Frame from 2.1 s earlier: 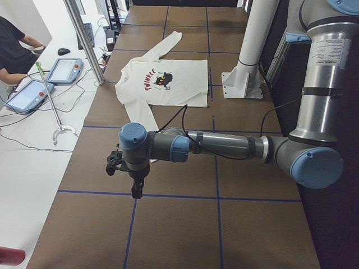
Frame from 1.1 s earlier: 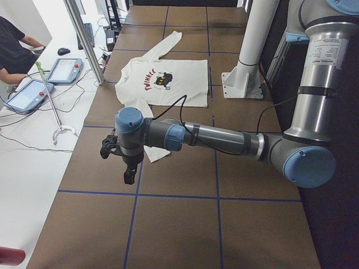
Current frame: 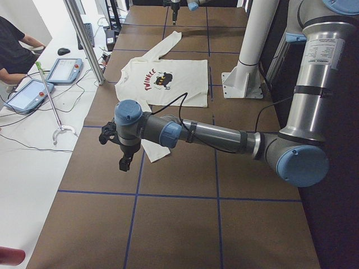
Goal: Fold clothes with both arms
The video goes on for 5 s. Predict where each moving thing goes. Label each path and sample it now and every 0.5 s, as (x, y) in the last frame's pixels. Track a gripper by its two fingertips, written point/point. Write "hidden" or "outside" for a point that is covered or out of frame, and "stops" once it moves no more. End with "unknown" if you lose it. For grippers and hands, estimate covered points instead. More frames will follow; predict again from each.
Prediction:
robot's right gripper: (174, 25)/(175, 21) (177, 30)/(178, 26) (178, 34)/(179, 30) (177, 36)/(178, 31) (177, 35)/(177, 34) (175, 34)/(175, 34) (167, 36)/(167, 36) (153, 44)/(153, 44) (137, 57)/(137, 57) (143, 75)/(143, 75) (152, 82)/(152, 82)

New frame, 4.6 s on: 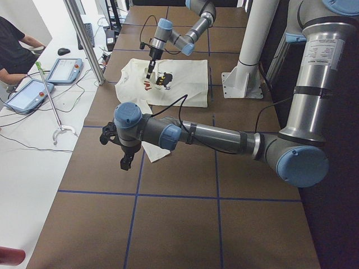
robot's left gripper: (129, 167)/(137, 149) (128, 167)/(137, 149) (128, 164)/(136, 146) (127, 162)/(135, 144) (128, 154)/(134, 137) (141, 142)/(142, 128) (149, 150)/(148, 136) (151, 163)/(149, 149) (156, 164)/(154, 150) stops
robot's right gripper: (147, 79)/(147, 78) (153, 83)/(153, 83) (161, 91)/(161, 90) (165, 94)/(164, 91) (159, 86)/(159, 81) (149, 58)/(153, 52) (152, 36)/(154, 30) (156, 28)/(157, 22) stops

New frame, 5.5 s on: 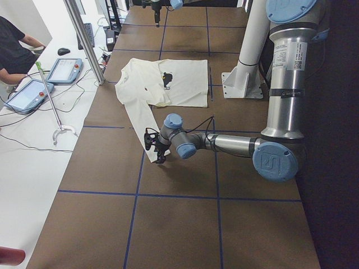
cream long-sleeve shirt: (157, 90) (157, 90) (157, 89) (157, 89) (157, 88) (157, 85) stops
robot's left gripper: (157, 163)/(156, 152) (158, 162)/(156, 154) (157, 157)/(157, 156) (157, 147)/(157, 147) (148, 116)/(148, 116) (145, 78)/(145, 78) (148, 46)/(148, 46) (156, 46)/(156, 46) (162, 47)/(161, 47) (168, 50)/(167, 45) (165, 56)/(165, 45)
robot's right gripper: (158, 27)/(159, 22) (158, 28)/(159, 22) (158, 28)/(159, 22) (159, 27)/(160, 21) (166, 22)/(167, 16) (173, 17)/(173, 11) (176, 16)/(176, 10) (176, 16)/(176, 10) (176, 16)/(176, 11) (175, 16)/(175, 11) (173, 16)/(173, 11)

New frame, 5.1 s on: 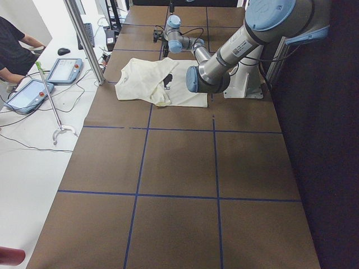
robot's left gripper: (164, 56)/(164, 46) (160, 68)/(161, 58) (167, 84)/(170, 74) (171, 88)/(174, 78) (171, 86)/(175, 76) (171, 86)/(175, 76) (171, 85)/(175, 75) (172, 86)/(176, 76) (178, 91)/(179, 80) (196, 100)/(195, 91) (203, 106)/(202, 99)
robot's right gripper: (172, 17)/(173, 12) (173, 25)/(175, 20) (180, 34)/(183, 30) (190, 49)/(192, 44) (198, 58)/(200, 52) (203, 62)/(204, 57) (204, 63)/(204, 60) (204, 63)/(204, 62) (203, 61)/(203, 61) (201, 59)/(201, 58) (200, 58)/(200, 58)

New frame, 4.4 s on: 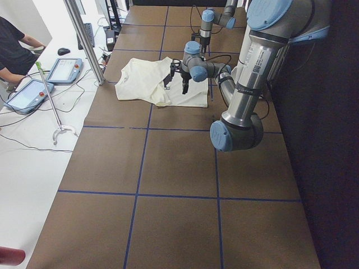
cream long-sleeve shirt: (158, 83) (158, 83) (159, 83) (159, 82) (160, 82) (160, 81) (169, 81) (175, 81) (171, 83) (167, 85) (165, 85)
robot's left gripper: (192, 98)/(191, 88) (203, 104)/(201, 97) (205, 108)/(203, 102) (205, 108)/(204, 103) (205, 105)/(205, 105) (206, 102)/(206, 102) (213, 97)/(213, 97) (230, 85)/(230, 85) (212, 84)/(212, 84) (178, 88)/(178, 88) (154, 93)/(154, 93)
robot's right gripper: (202, 59)/(202, 59) (200, 58)/(200, 58) (200, 58)/(200, 58) (200, 58)/(200, 58) (200, 58)/(200, 58) (200, 56)/(200, 56) (206, 48)/(206, 48) (213, 45)/(213, 45) (197, 46)/(197, 46) (172, 44)/(172, 44) (154, 49)/(154, 49)

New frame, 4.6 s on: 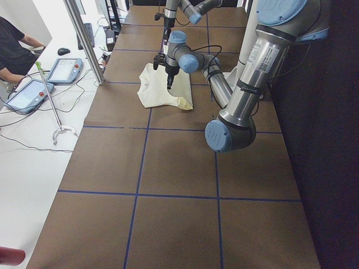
robot's left gripper: (170, 89)/(170, 89) (150, 96)/(150, 96) (142, 105)/(142, 105) (140, 104)/(140, 104) (139, 103)/(139, 102) (139, 105)/(140, 99) (139, 102)/(142, 91) stops
robot's right gripper: (166, 45)/(166, 45) (151, 50)/(151, 50) (147, 55)/(147, 55) (146, 56)/(146, 56) (146, 57)/(146, 56) (146, 57)/(149, 54) (159, 58)/(163, 53) (171, 62)/(174, 57) (174, 63)/(177, 58) (176, 63)/(177, 61) (182, 59)/(182, 59)

